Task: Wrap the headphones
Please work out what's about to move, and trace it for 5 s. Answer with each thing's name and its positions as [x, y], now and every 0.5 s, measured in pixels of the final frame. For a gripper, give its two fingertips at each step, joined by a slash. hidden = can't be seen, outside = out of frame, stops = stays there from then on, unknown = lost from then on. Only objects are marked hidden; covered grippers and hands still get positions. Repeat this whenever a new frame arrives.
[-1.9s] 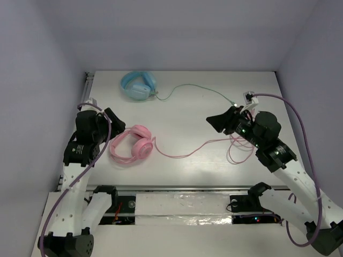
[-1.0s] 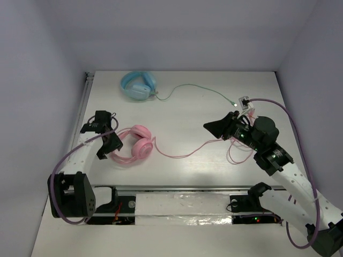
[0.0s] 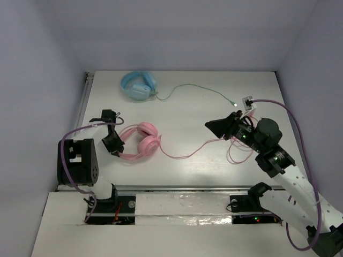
pink headphones: [141, 141] [146, 131] [156, 112] [157, 104] [145, 87] [143, 84] [145, 82] [146, 83] [141, 85] [150, 104] [158, 123]
robot's left gripper: [119, 155]/[121, 154] [123, 140]/[125, 139] [137, 117]/[139, 116] [142, 108]/[143, 107] [136, 89]/[137, 88] [136, 85]/[137, 84] [132, 88]/[133, 87] [129, 92]/[131, 90] [126, 97]/[127, 96] [128, 116]/[130, 114] [137, 133]/[139, 132]
robot's right gripper: [205, 123]/[208, 122] [199, 125]/[199, 125] [185, 129]/[192, 125] [186, 130]/[189, 128] [190, 128]/[196, 125] [187, 131]/[195, 129] [184, 137]/[188, 135] [168, 143]/[172, 139] [164, 149]/[164, 149] [155, 171]/[155, 171] [162, 156]/[162, 156]

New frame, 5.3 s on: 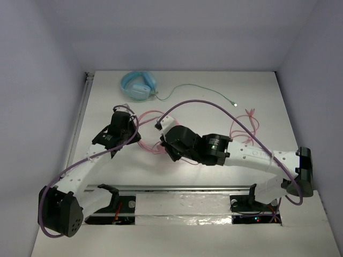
pink headphones: [162, 134] [168, 138] [173, 143] [176, 140] [177, 133] [176, 121] [172, 106] [169, 95] [160, 81] [154, 81] [156, 98]
robot's left gripper: [138, 136]/[140, 135] [143, 136]/[145, 136] [151, 136]/[153, 137] [157, 132]/[159, 132] [158, 126]/[159, 126] [157, 117]/[158, 117] [152, 105]/[154, 105] [148, 90]/[150, 89] [141, 81]/[143, 80] [136, 90]/[137, 88] [131, 104]/[133, 103]
robot's right gripper: [166, 148]/[166, 148] [174, 132]/[174, 132] [182, 119]/[182, 119] [193, 118]/[193, 118] [193, 124]/[196, 123] [186, 137]/[190, 135] [178, 144]/[183, 142] [165, 152]/[168, 149] [159, 170]/[162, 167] [157, 185]/[157, 185] [154, 184]/[154, 184]

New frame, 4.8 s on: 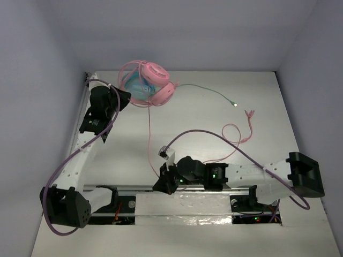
pink headphones: [151, 84] [167, 115] [182, 134] [189, 140] [187, 142] [181, 150] [183, 153] [185, 150] [182, 139] [179, 121] [172, 104]
robot's left gripper: [128, 95]/[130, 93] [137, 127]/[140, 126] [155, 138]/[158, 138] [162, 127]/[164, 127] [165, 134]/[167, 134] [155, 139]/[157, 140] [163, 142]/[165, 143] [166, 139]/[167, 139] [163, 126]/[164, 127] [160, 109]/[162, 109] [152, 98]/[153, 97]
robot's right gripper: [152, 188]/[152, 188] [165, 169]/[165, 169] [170, 157]/[170, 157] [166, 163]/[166, 163] [170, 155]/[170, 155] [185, 141]/[185, 141] [193, 131]/[193, 131] [202, 125]/[203, 125] [196, 129]/[200, 128] [186, 137]/[191, 134] [181, 145]/[186, 143]

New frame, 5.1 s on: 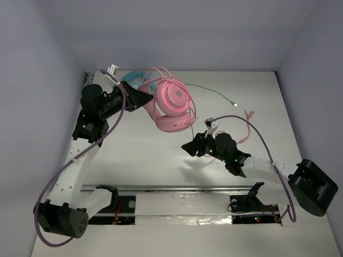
pink headphones: [171, 102] [162, 85] [157, 81] [154, 96] [171, 132] [173, 151] [176, 154] [179, 153] [178, 136] [175, 118] [174, 107]
robot's left gripper: [151, 95]/[152, 95] [145, 83]/[146, 82] [135, 85]/[136, 84] [127, 102]/[128, 100] [141, 131]/[143, 131] [148, 139]/[151, 140] [154, 140]/[156, 141] [158, 135]/[160, 136] [157, 121]/[159, 121] [157, 104]/[158, 104] [153, 96]/[154, 96]
robot's right gripper: [181, 146]/[185, 145] [181, 155]/[183, 155] [166, 174]/[166, 174] [154, 186]/[154, 186] [165, 170]/[165, 170] [184, 148]/[184, 148] [197, 137]/[197, 137] [199, 129]/[199, 129] [190, 129]/[191, 129] [181, 135]/[185, 133] [188, 136]/[190, 135]

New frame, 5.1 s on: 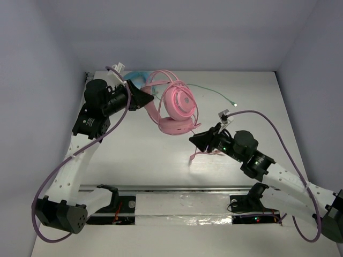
pink headphones: [174, 104] [174, 102] [173, 93] [169, 86] [167, 87] [173, 103] [182, 131] [183, 143] [183, 145] [182, 151] [181, 149]
robot's left gripper: [152, 96]/[153, 96] [150, 93]/[151, 93] [151, 91]/[153, 91] [150, 84]/[152, 83] [148, 95]/[148, 93] [142, 106]/[144, 105] [154, 132]/[157, 132] [156, 135]/[158, 135] [157, 132]/[159, 133] [158, 134]/[160, 135] [159, 135]/[162, 136]
robot's right gripper: [189, 138]/[192, 136] [187, 144]/[193, 142] [186, 151]/[187, 151] [175, 161]/[175, 161] [165, 165]/[165, 165] [164, 172]/[164, 172] [178, 164]/[178, 164] [195, 149]/[195, 149] [200, 142]/[200, 142] [208, 131]/[211, 130] [208, 132]/[209, 132]

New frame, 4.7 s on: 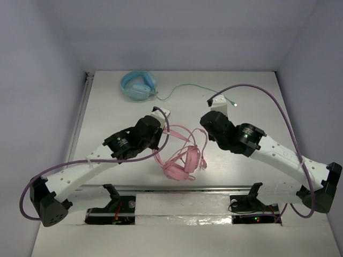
pink headphones: [180, 155] [182, 144] [184, 140] [185, 130] [186, 127] [186, 128] [186, 131] [182, 126] stops
robot's left gripper: [157, 137]/[160, 138] [158, 127]/[160, 128] [159, 124]/[161, 125] [162, 117]/[164, 118] [165, 114]/[167, 114] [167, 118]/[168, 118] [167, 120]/[169, 120] [162, 116]/[164, 116] [162, 115]/[164, 115] [164, 115]/[165, 115] [167, 115]/[168, 115]
robot's right gripper: [211, 128]/[215, 127] [207, 136]/[207, 136] [201, 143]/[205, 144] [205, 142]/[205, 142] [194, 145]/[199, 144] [193, 137]/[198, 136] [192, 138]/[193, 137] [199, 142]/[203, 141] [191, 142]/[197, 140] [185, 133]/[190, 131] [187, 127]/[187, 127]

